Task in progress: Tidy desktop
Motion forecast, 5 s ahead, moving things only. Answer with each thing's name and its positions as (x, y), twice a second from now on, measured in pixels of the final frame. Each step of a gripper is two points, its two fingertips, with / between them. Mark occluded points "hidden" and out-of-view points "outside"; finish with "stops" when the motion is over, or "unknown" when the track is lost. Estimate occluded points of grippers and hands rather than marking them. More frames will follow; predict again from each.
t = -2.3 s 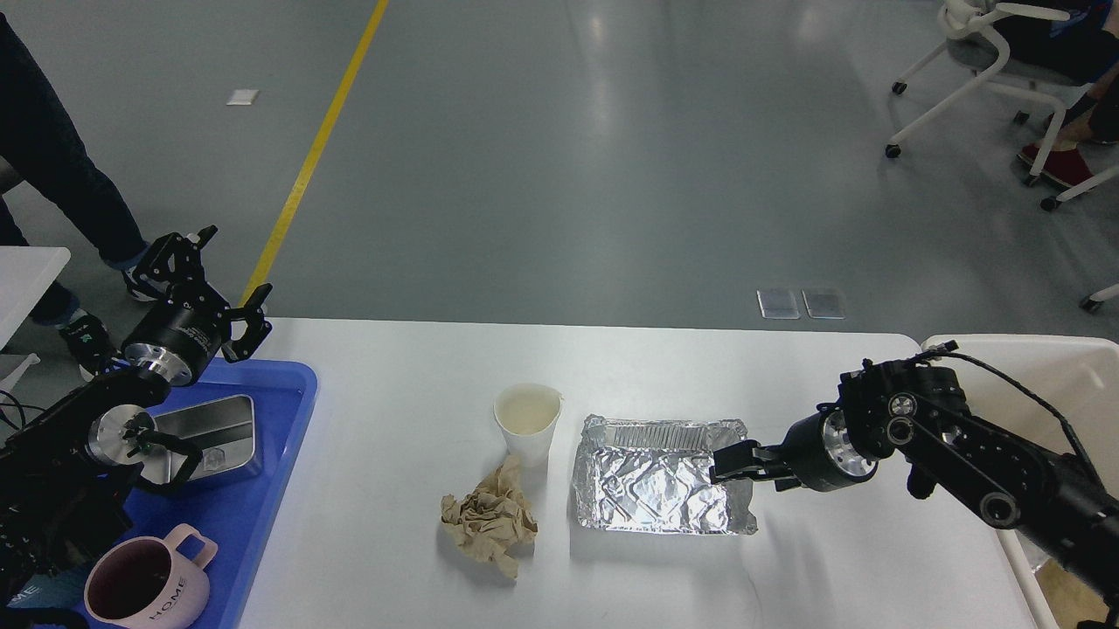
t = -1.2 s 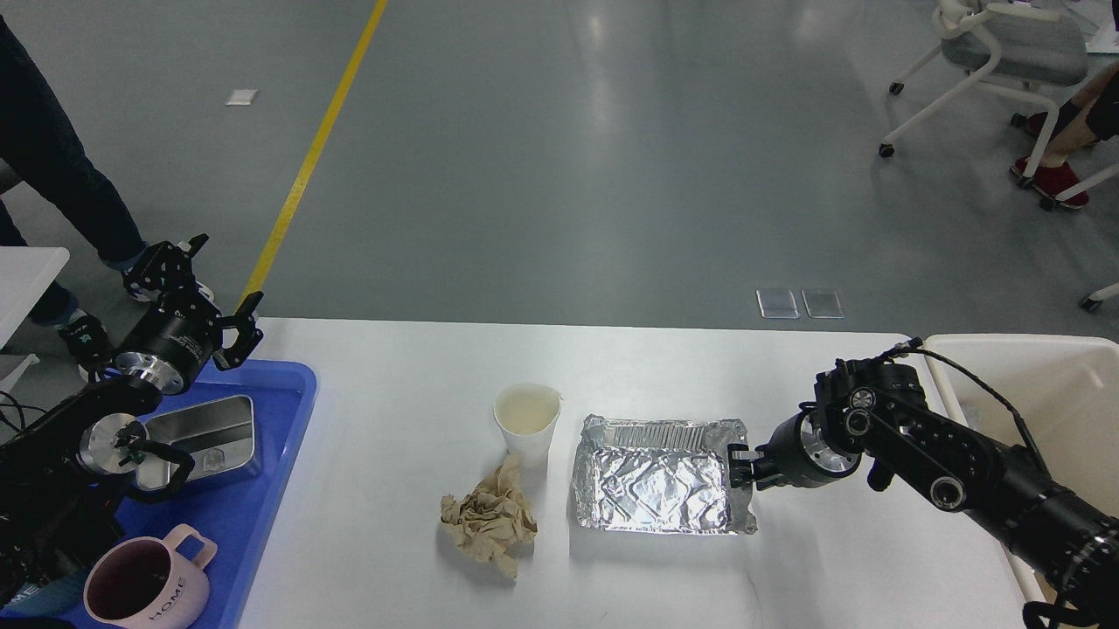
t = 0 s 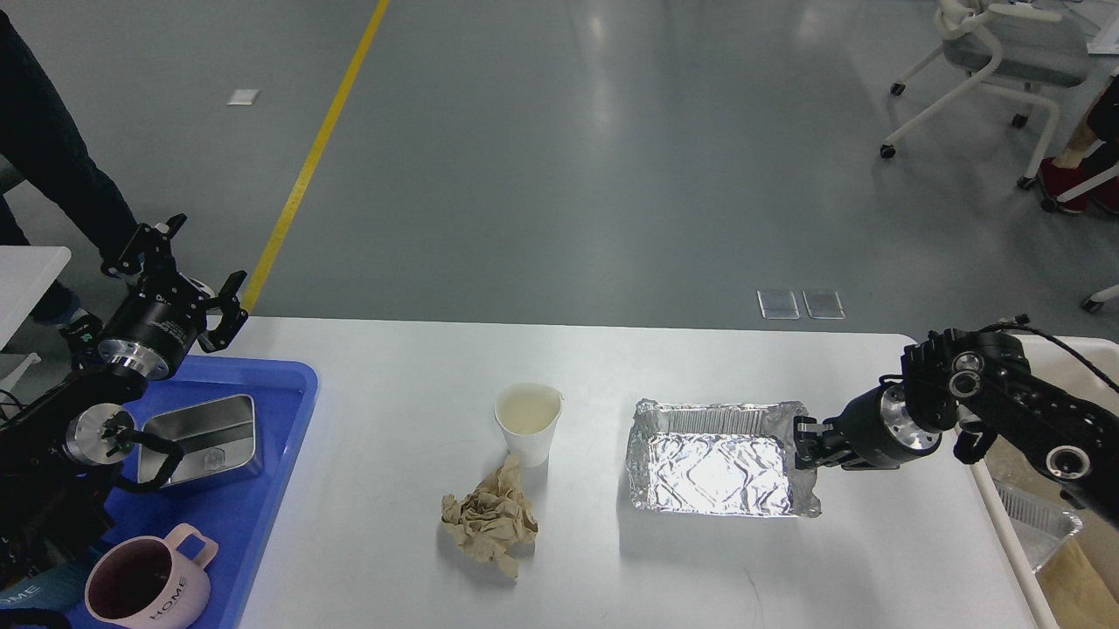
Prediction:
aluminium foil tray: (722, 460) (719, 449) (720, 447) (723, 450) (731, 441) (725, 429) (715, 415) (705, 400) (708, 396) (708, 395) (712, 404)
robot's left gripper: (185, 217)/(238, 269) (132, 192)/(201, 236) (41, 159)/(117, 200) (124, 82)/(191, 133) (283, 161)/(287, 211) (239, 342)/(202, 369) (57, 422)/(4, 433) outside outside (232, 260)/(180, 244) (424, 333)/(379, 319)
robot's right gripper: (794, 458)/(794, 458) (789, 454)/(789, 454) (792, 457)/(792, 457) (795, 459)/(795, 459) (805, 446)/(805, 446) (800, 438)/(800, 438) (780, 426)/(780, 426) (776, 409)/(776, 409) (782, 404)/(782, 404) (781, 407)/(781, 407) (784, 415)/(784, 415)

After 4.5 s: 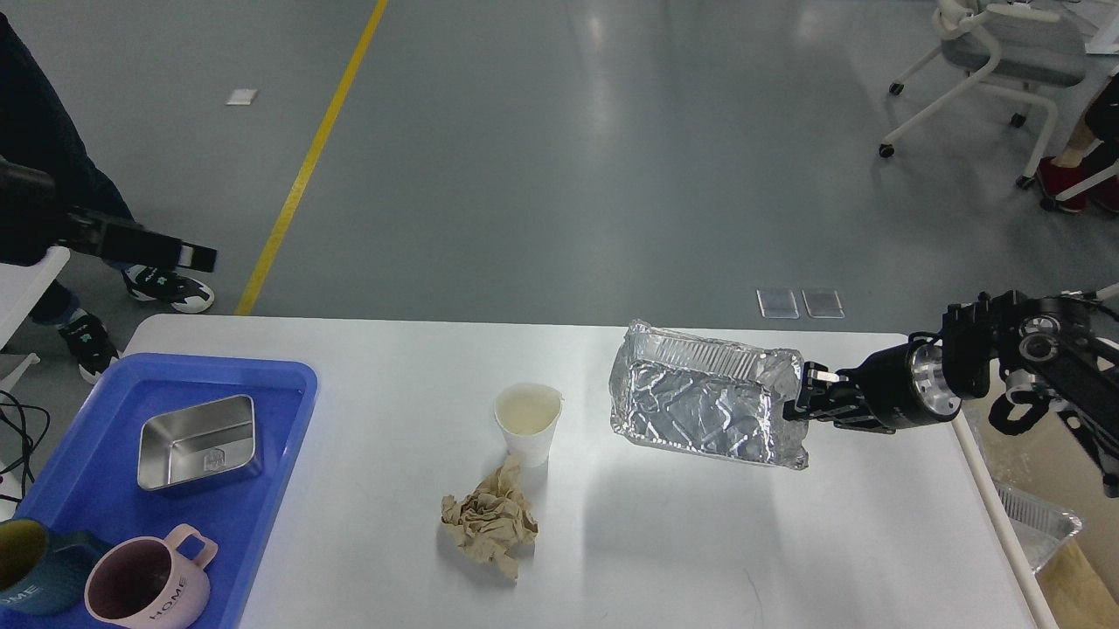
aluminium foil tray: (708, 395) (712, 404) (713, 408) (719, 411) (725, 414) (730, 418) (732, 418) (734, 420) (737, 421) (738, 421) (704, 429)
white paper cup: (528, 423) (528, 423) (528, 423) (528, 423) (528, 423) (528, 423) (526, 423) (505, 423) (467, 371) (449, 243) (511, 170)
robot's left gripper: (256, 267)/(206, 251) (434, 339)/(388, 325) (464, 345)/(410, 345) (471, 353)/(416, 352) (487, 377)/(434, 359) (507, 404)/(457, 375) (511, 404)/(470, 381) (482, 416)/(477, 413) (473, 373)/(473, 373) (428, 206)/(428, 206) (525, 165)/(525, 165)
robot's right gripper: (781, 407)/(781, 407) (784, 416)/(784, 416) (786, 421)/(786, 421) (792, 424)/(792, 424) (800, 426)/(800, 426) (803, 430)/(803, 430) (803, 431)/(803, 431) (808, 432)/(808, 432) (810, 434)/(810, 434) (812, 434)/(812, 434) (765, 435)/(765, 435)

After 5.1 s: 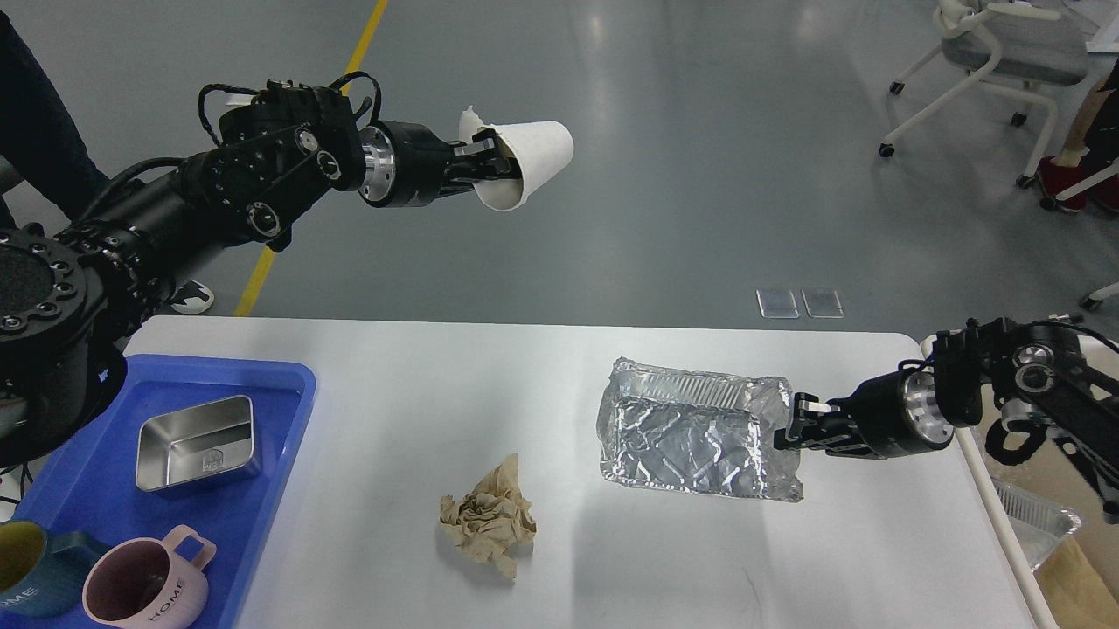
aluminium foil tray: (699, 430) (632, 425) (643, 422) (654, 421) (639, 423) (615, 411) (606, 396) (608, 395) (622, 402) (649, 406) (670, 399)
white paper cup: (519, 161) (675, 232) (673, 289) (634, 348) (635, 361) (647, 365) (647, 359) (656, 362) (675, 372) (701, 382) (720, 383)
robot's left gripper: (539, 166)/(539, 166) (671, 241)/(671, 241) (648, 304)/(648, 304) (621, 353)/(621, 353) (623, 364)/(623, 364) (635, 371)/(634, 371) (662, 355)/(608, 351) (669, 340)/(604, 336) (599, 259)/(538, 271) (406, 19)/(402, 90) (299, 104)/(329, 163)
robot's right gripper: (749, 435)/(749, 435) (703, 426)/(703, 426) (726, 428)/(726, 428) (727, 425)/(727, 425) (711, 427)/(711, 427) (689, 410)/(689, 410) (680, 395)/(680, 395) (681, 397)/(681, 397) (688, 406)/(688, 406) (725, 412)/(725, 412) (751, 413)/(751, 413)

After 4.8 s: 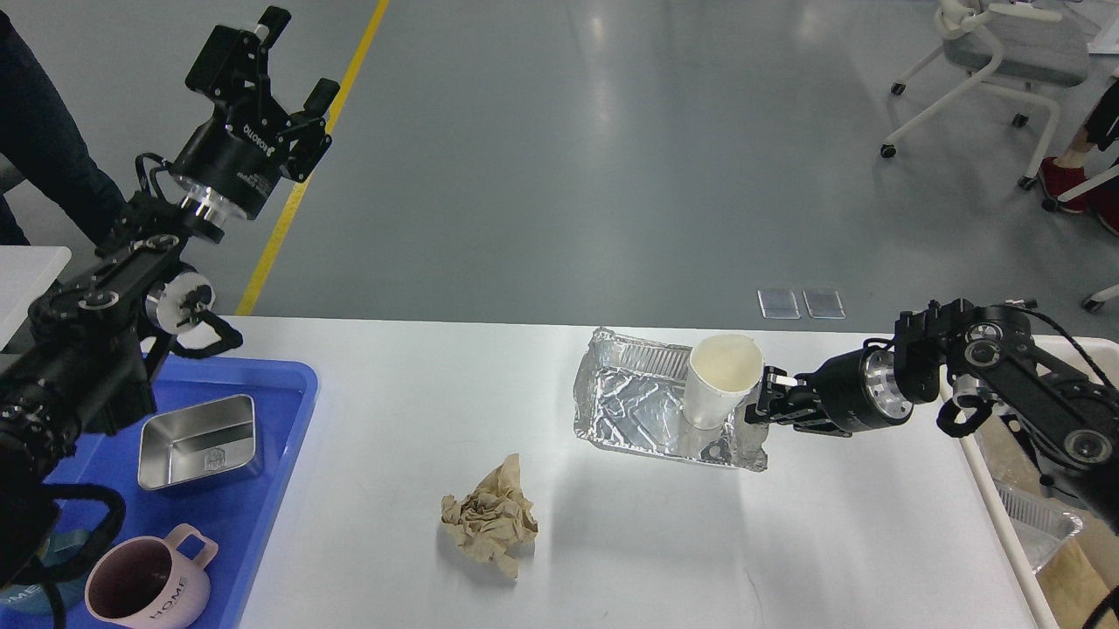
aluminium foil tray: (670, 398) (670, 400) (668, 393) (671, 392) (655, 402) (655, 408) (659, 413) (664, 423) stops
white paper cup: (720, 381) (720, 388) (720, 379) (723, 378) (708, 386) (706, 392) (709, 397) (714, 407) stops
robot's left gripper: (289, 38)/(335, 100) (248, 227)/(248, 279) (106, 373)/(63, 413) (48, 346)/outside (274, 319)/(229, 334) (415, 377)/(360, 385) (444, 444)/(382, 446) (494, 469)/(430, 470) (501, 496)/(437, 495) (522, 508)/(466, 508) (520, 504)/(474, 504)
robot's right gripper: (746, 412)/(746, 412) (744, 415)/(744, 415) (742, 405)/(742, 405) (745, 403)/(745, 403) (727, 414)/(727, 414) (729, 417)/(729, 417) (731, 421)/(731, 421) (737, 434)/(737, 434) stops

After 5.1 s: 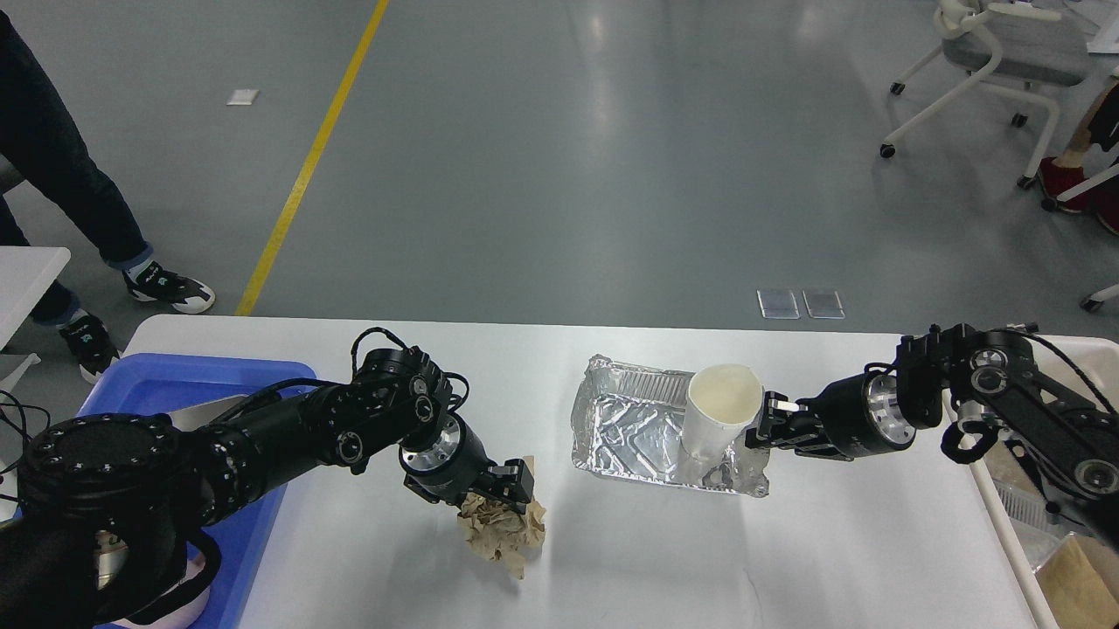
aluminium foil tray: (670, 426) (670, 430) (666, 428) (659, 427) (642, 426) (648, 422) (648, 421) (650, 422) (629, 410) (607, 395) (610, 369)
white paper cup: (720, 411) (722, 414) (717, 412) (710, 409) (691, 407) (693, 403) (680, 401) (671, 405) (660, 392) (650, 376) (667, 353)
crumpled brown paper: (502, 519) (502, 515) (480, 406) (453, 266) (562, 283) (617, 353) (613, 389) (612, 422) (594, 405) (576, 385) (586, 353)
robot's left gripper: (520, 506)/(474, 505) (492, 494)/(492, 494) (467, 390)/(467, 390) (426, 232)/(426, 232) (566, 289)/(566, 289) (603, 348)/(603, 348) (600, 353)/(570, 361) (602, 328)/(539, 350) (521, 247)/(467, 285) (487, 115)/(464, 185) outside/(437, 67)
robot's right gripper: (743, 435)/(743, 435) (744, 438)/(744, 438) (745, 440)/(745, 440) (733, 435)/(733, 435) (716, 433)/(716, 433) (725, 427)/(725, 427) (724, 423)/(724, 423) (727, 423)/(727, 423) (708, 419)/(708, 419) (683, 406)/(683, 406) (691, 389)/(691, 389)

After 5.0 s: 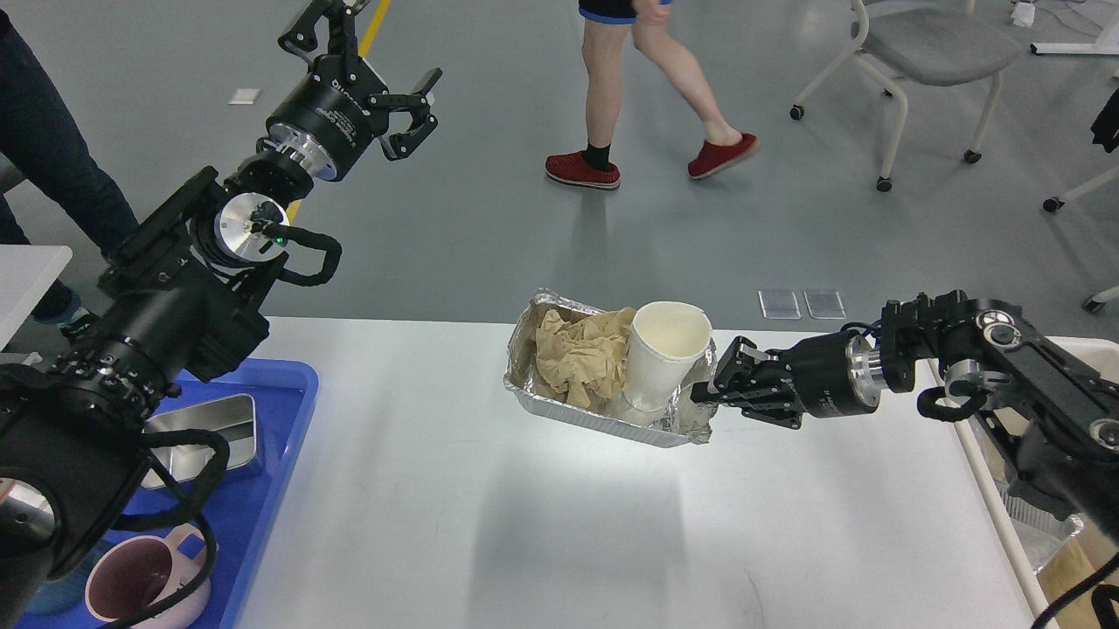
aluminium foil tray: (608, 370) (641, 334) (816, 261) (937, 299) (1041, 346) (1103, 394) (1110, 405) (1055, 467) (1026, 495) (1032, 503) hidden
white paper cup: (664, 355) (711, 325) (896, 284) (1021, 349) (1089, 408) hidden hidden (1075, 508) (1019, 510) (1025, 521) hidden
crumpled brown paper: (584, 355) (631, 317) (832, 246) (963, 298) (1062, 355) hidden hidden (1052, 466) (997, 472) hidden hidden
robot's left gripper: outside/(437, 68) (311, 88)/(391, 115) (318, 141)/(393, 167) (326, 157)/(399, 185) (309, 170)/(382, 197) (308, 168)/(380, 198) (315, 170)/(386, 202) (319, 168)/(389, 201) (272, 155)/(345, 190) (208, 119)/(290, 158) (201, 116)/(287, 147)
robot's right gripper: (689, 389)/(689, 389) (723, 363)/(723, 363) (882, 326)/(882, 326) (987, 384)/(987, 384) (1058, 425)/(1058, 425) outside outside outside outside (1079, 92)/(1014, 174) (840, 30)/(763, 81)

